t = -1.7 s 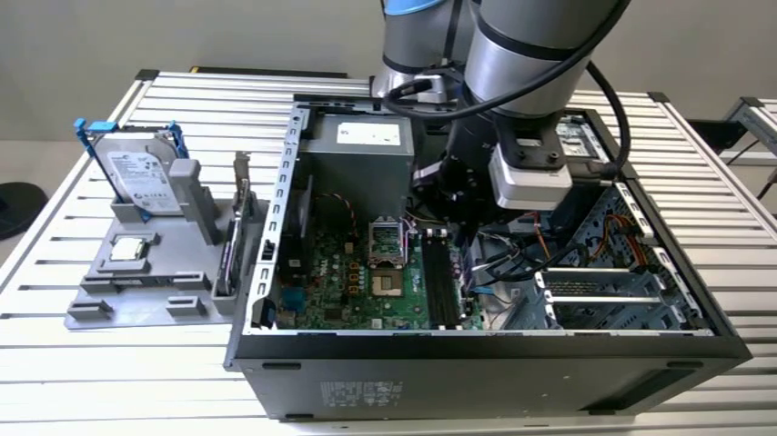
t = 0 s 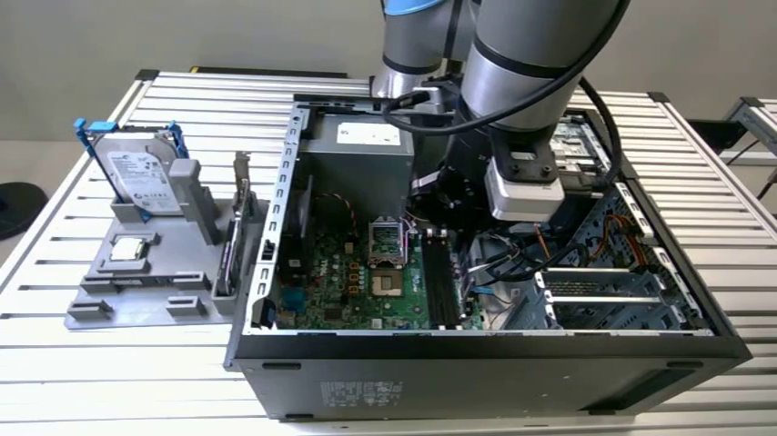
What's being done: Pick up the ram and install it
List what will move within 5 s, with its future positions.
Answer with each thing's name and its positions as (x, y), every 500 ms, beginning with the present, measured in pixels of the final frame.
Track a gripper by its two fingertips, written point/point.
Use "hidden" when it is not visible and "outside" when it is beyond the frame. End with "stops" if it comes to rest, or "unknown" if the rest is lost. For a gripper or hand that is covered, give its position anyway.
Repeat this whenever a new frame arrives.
gripper: (458, 245)/(458, 245) (458, 247)/(458, 247) (458, 247)/(458, 247) (458, 247)/(458, 247) (457, 249)/(457, 249) (456, 252)/(456, 252) (455, 255)/(455, 255) (454, 257)/(454, 257) (453, 259)/(453, 259) stops

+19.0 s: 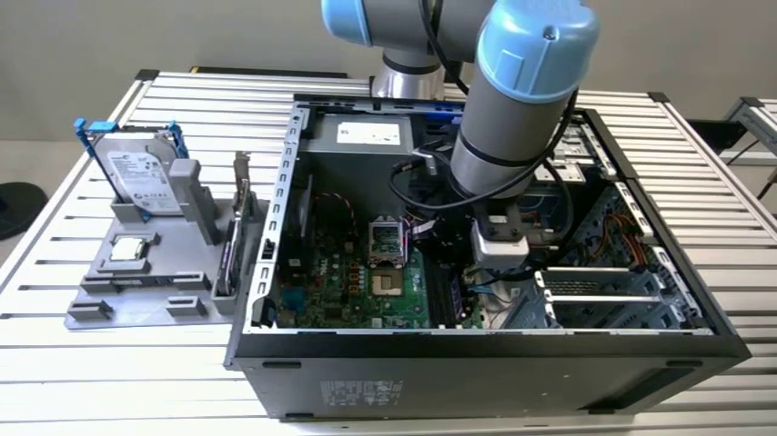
gripper: (451, 274)/(451, 274) (420, 268)/(486, 269) (420, 268)/(486, 269) (421, 263)/(487, 264) (422, 257)/(490, 258) (424, 252)/(492, 253) (424, 252)/(493, 253) (456, 258)/(456, 258) stops

